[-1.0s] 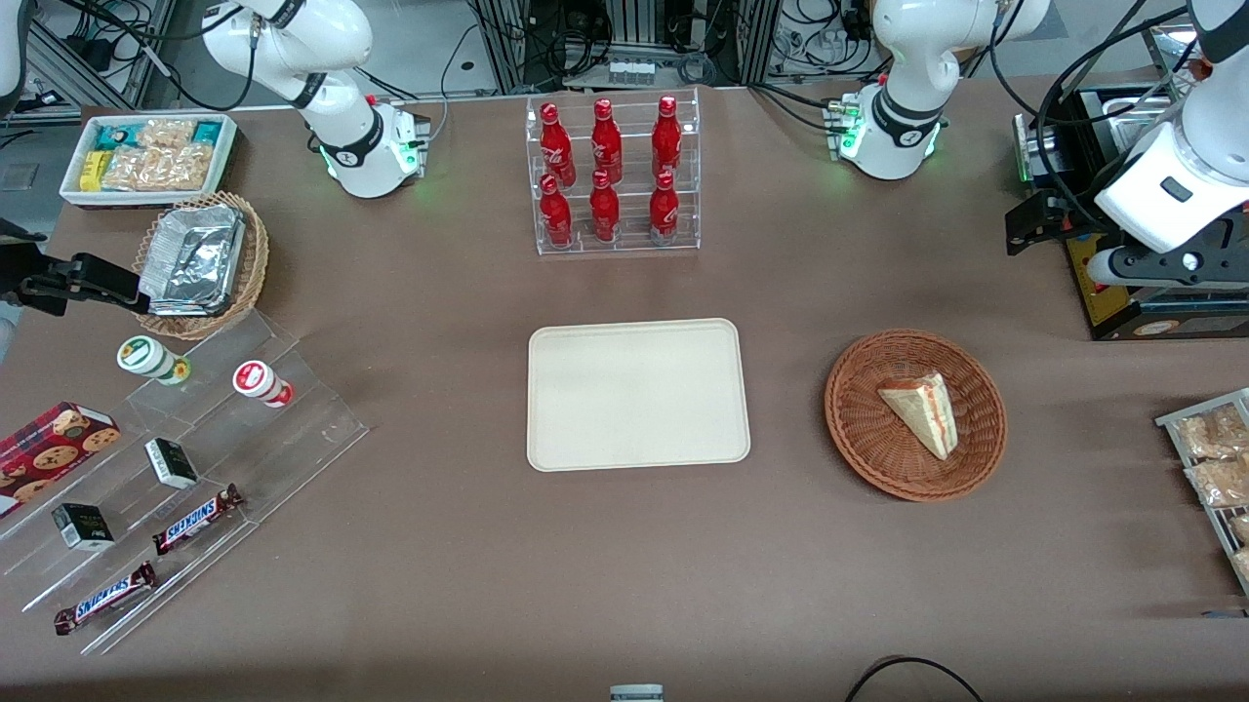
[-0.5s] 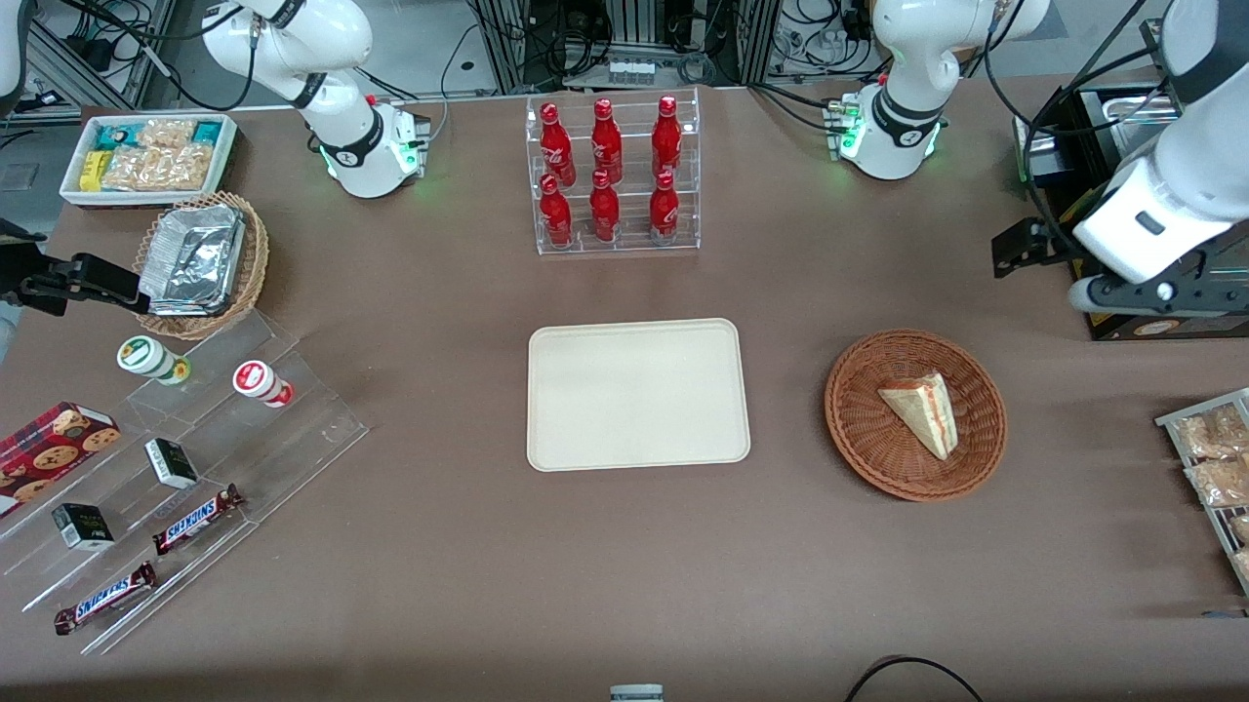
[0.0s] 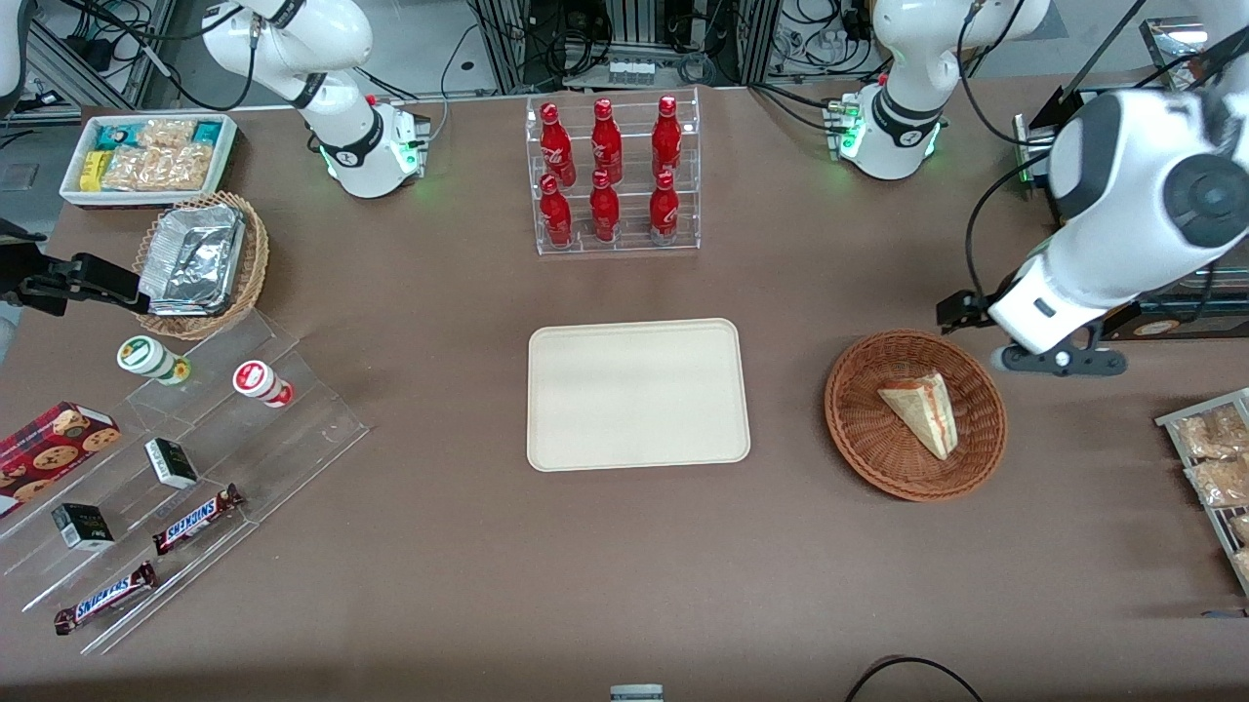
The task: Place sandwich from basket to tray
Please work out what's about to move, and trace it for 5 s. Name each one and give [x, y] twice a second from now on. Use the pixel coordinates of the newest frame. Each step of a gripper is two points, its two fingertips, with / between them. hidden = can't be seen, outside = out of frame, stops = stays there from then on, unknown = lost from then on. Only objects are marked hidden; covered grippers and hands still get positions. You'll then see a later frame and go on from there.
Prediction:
triangular sandwich: [923, 411] [923, 411] [923, 411] [923, 411] [924, 411] [923, 411] [838, 419] [706, 416] [640, 404] stops
gripper: [946, 329]/[1014, 333] [921, 364]/[979, 363] [926, 407]/[962, 374] [917, 408]/[950, 372] [904, 402]/[930, 374] [922, 391]/[934, 381] [830, 386]/[838, 382] [701, 378]/[709, 377] [640, 373]/[648, 372] [642, 376]/[650, 374] [626, 382]/[656, 373]

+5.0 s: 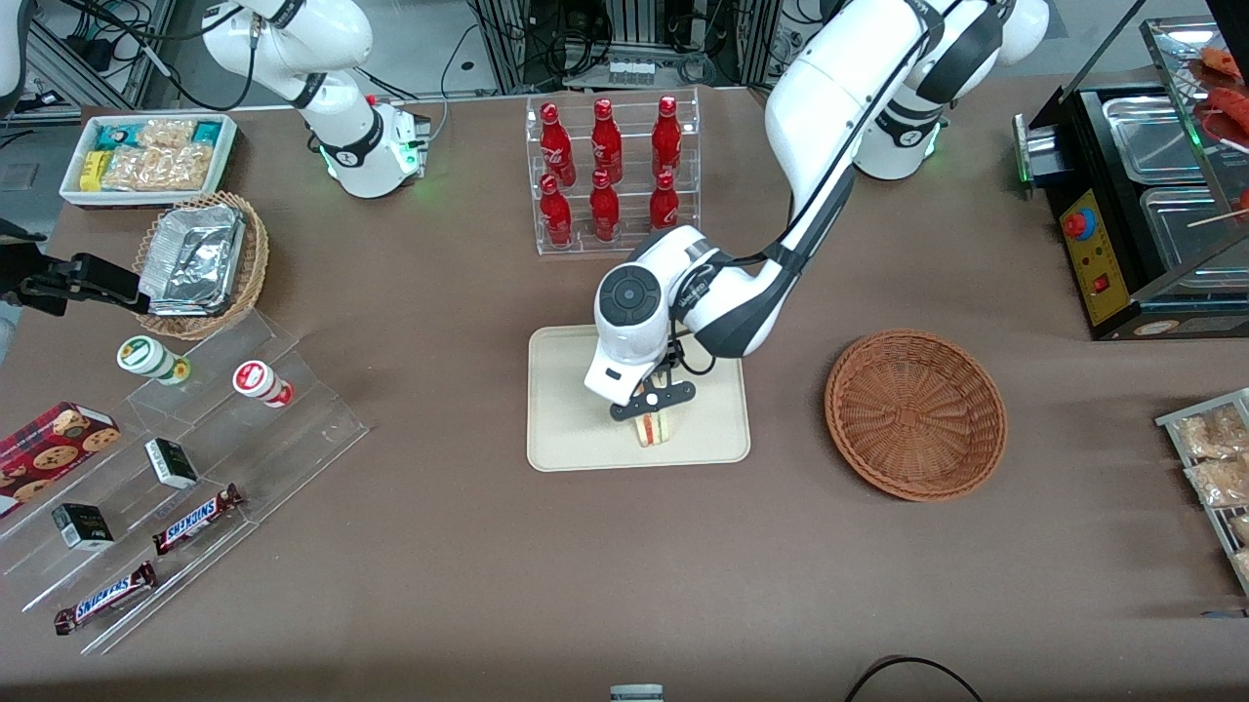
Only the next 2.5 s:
gripper: [625, 383]/[657, 373] [628, 389]/[683, 374] [733, 394]/[796, 382] [848, 395]/[916, 390] [930, 353]/[1003, 356] [993, 290]/[1071, 298]

